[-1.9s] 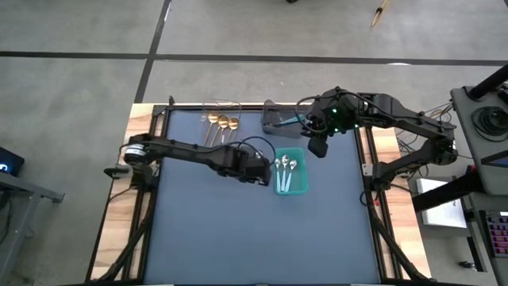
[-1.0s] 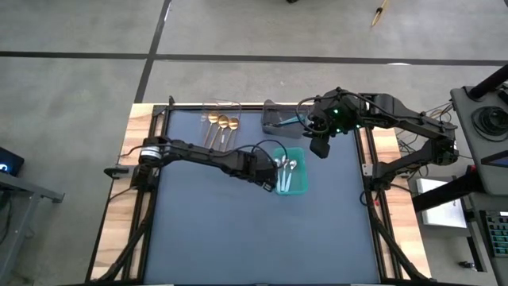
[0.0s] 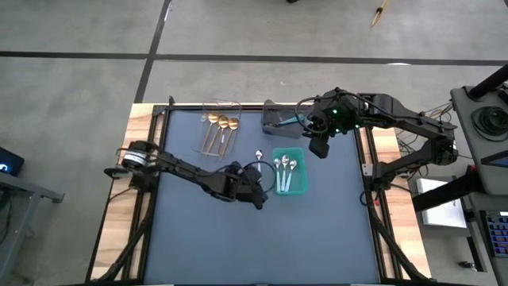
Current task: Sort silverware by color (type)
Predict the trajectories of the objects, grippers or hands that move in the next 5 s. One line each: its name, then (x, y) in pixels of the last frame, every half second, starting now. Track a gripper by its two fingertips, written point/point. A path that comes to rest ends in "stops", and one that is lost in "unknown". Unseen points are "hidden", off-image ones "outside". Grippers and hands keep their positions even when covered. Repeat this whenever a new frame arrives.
silver spoon with light blue handle: (260, 168) (260, 168) (260, 168) (260, 168) (260, 168) (260, 168) (260, 169) (260, 169) (259, 169) (256, 168) (252, 159)
robot's left gripper: (257, 175)/(261, 179) (257, 174)/(260, 177) (259, 172)/(265, 177) (258, 170)/(265, 175) (256, 168)/(263, 173) (256, 171)/(263, 176) (259, 173)/(266, 177) (255, 174)/(261, 178) (254, 176)/(256, 177) (252, 174)/(254, 175) (251, 166)/(252, 166)

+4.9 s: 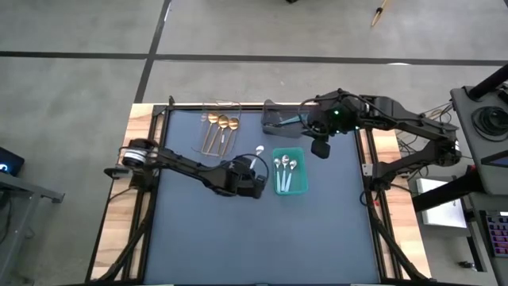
silver spoon with light blue handle: (252, 164) (250, 139) (247, 115) (247, 117) (251, 133) (264, 125) (272, 115) (274, 110) stops
robot's left gripper: (250, 168)/(252, 168) (249, 147)/(251, 148) (236, 121)/(238, 123) (245, 128)/(245, 131) (247, 142)/(245, 145) (265, 135)/(264, 137) (271, 122)/(270, 124) (273, 118)/(272, 120) (272, 117)/(271, 120) (274, 116)/(273, 122) (269, 109)/(269, 124)
robot's right gripper: (301, 134)/(302, 130) (304, 136)/(305, 132) (297, 130)/(297, 126) (284, 132)/(284, 128) (281, 128)/(279, 124) (281, 121)/(279, 115) (274, 116)/(274, 106) (269, 116)/(269, 109) (270, 112)/(270, 111) stops

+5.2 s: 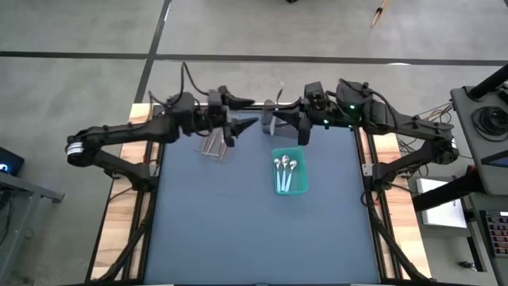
silver spoon with light blue handle: (275, 112) (278, 141) (287, 165) (295, 173) (297, 173) stops
robot's left gripper: (258, 103)/(260, 119) (221, 90)/(232, 102) (216, 90)/(227, 102) (204, 86)/(217, 97) (199, 87)/(212, 98) (199, 89)/(212, 100) (199, 89)/(212, 100) (199, 89)/(212, 100) (199, 89)/(212, 100) (205, 95)/(217, 106) (224, 113)/(231, 124)
robot's right gripper: (273, 111)/(273, 111) (273, 133)/(273, 133) (285, 165)/(285, 165) (293, 170)/(294, 170) (298, 172)/(299, 172) (296, 171)/(297, 171) (296, 171)/(297, 171) (295, 171)/(297, 171) (294, 171)/(297, 171) (284, 163)/(287, 162) (269, 153)/(270, 152)

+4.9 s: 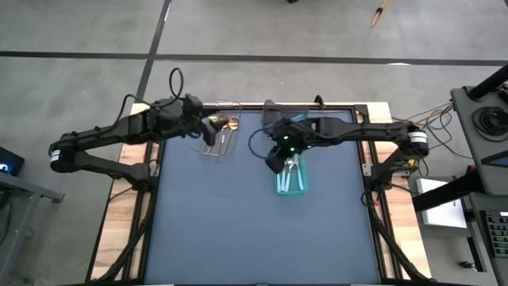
robot's left gripper: (219, 109)/(228, 119) (214, 125)/(223, 134) (221, 143)/(229, 152) (202, 131)/(210, 140) (191, 132)/(195, 139) (178, 129)/(179, 136) (178, 133)/(179, 143) (194, 151)/(195, 161) (195, 149)/(198, 161) stops
robot's right gripper: (269, 157)/(271, 155) (289, 146)/(289, 145) (311, 151)/(311, 150) (314, 152)/(314, 151) (316, 151)/(316, 150) (332, 155)/(332, 153) (339, 148)/(339, 147) (327, 153)/(327, 151) (323, 146)/(323, 145) stops

